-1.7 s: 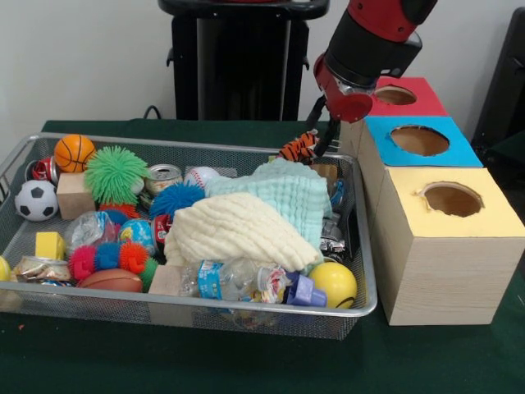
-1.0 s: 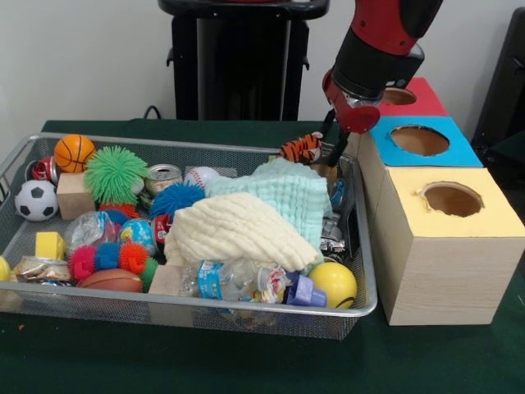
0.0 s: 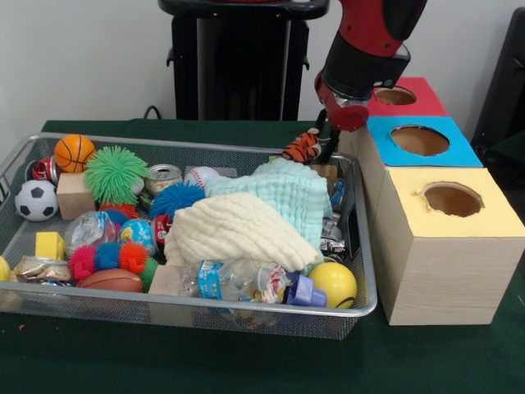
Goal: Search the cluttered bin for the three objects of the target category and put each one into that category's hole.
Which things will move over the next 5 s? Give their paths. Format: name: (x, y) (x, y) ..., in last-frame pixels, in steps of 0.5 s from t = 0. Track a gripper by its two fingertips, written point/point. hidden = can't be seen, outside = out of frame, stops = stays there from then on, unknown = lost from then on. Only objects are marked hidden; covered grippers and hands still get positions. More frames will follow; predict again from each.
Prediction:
orange plush tiger toy: (301, 149) (298, 147) (295, 141) (298, 117) (305, 71) (333, 64) (358, 68) (379, 83) (393, 92) (395, 94) (403, 92)
gripper: (319, 156)/(311, 139) (314, 142)/(314, 142) (312, 141)/(312, 141) (303, 91)/(303, 91) (304, 42)/(304, 42) (327, 37)/(327, 37) (355, 41)/(355, 41) (378, 53)/(378, 53) (396, 63)/(396, 63) (406, 66)/(406, 66) (412, 61)/(412, 61)

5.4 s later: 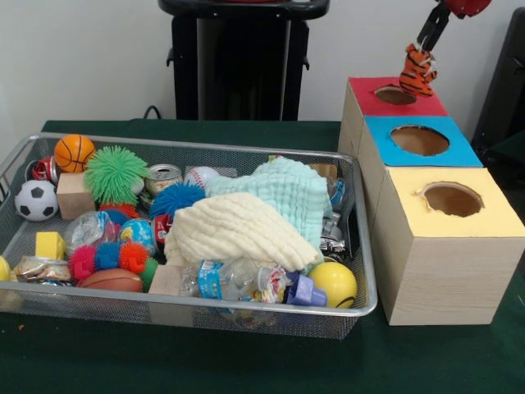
orange plush tiger toy: (418, 72) (415, 59) (394, 66) (379, 75) (377, 81) (383, 79) (387, 79) (389, 79) (395, 78) (395, 87) (395, 87)
gripper: (419, 45)/(419, 45) (419, 27)/(419, 27) (400, 31)/(400, 31) (381, 46)/(381, 46) (380, 52)/(380, 52) (387, 50)/(387, 50) (390, 49)/(390, 49) (392, 49)/(392, 49) (398, 49)/(398, 49) (397, 55)/(386, 41) (398, 55)/(388, 41)

